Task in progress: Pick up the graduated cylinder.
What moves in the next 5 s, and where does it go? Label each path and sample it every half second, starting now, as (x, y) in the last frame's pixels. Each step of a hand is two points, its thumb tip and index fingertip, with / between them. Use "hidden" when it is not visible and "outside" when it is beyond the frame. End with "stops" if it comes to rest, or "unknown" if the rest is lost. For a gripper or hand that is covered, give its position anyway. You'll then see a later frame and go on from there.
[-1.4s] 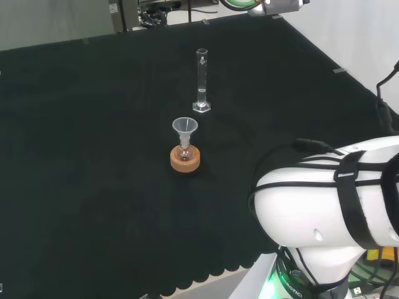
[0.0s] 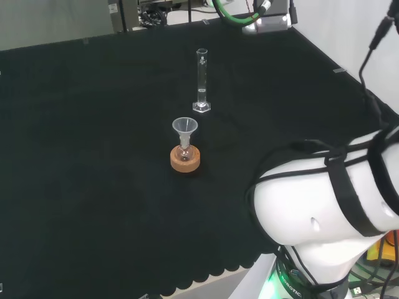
black and white robot hand: outside outside outside (216, 50)/(225, 22) (217, 63)/(223, 35) (215, 74)/(219, 46) (208, 82)/(211, 54) (203, 87)/(204, 60) (199, 86)/(200, 61) (196, 85)/(197, 62) (197, 84)/(196, 64)

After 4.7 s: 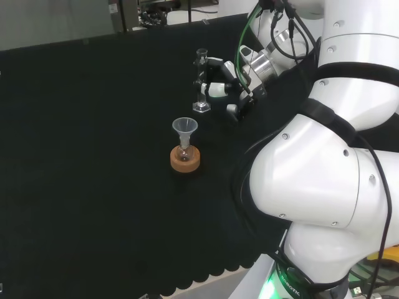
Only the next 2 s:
black and white robot hand: (196, 85)/(196, 63) (197, 83)/(196, 65) (197, 82)/(195, 69) (195, 81)/(196, 72) (194, 76)/(196, 67)

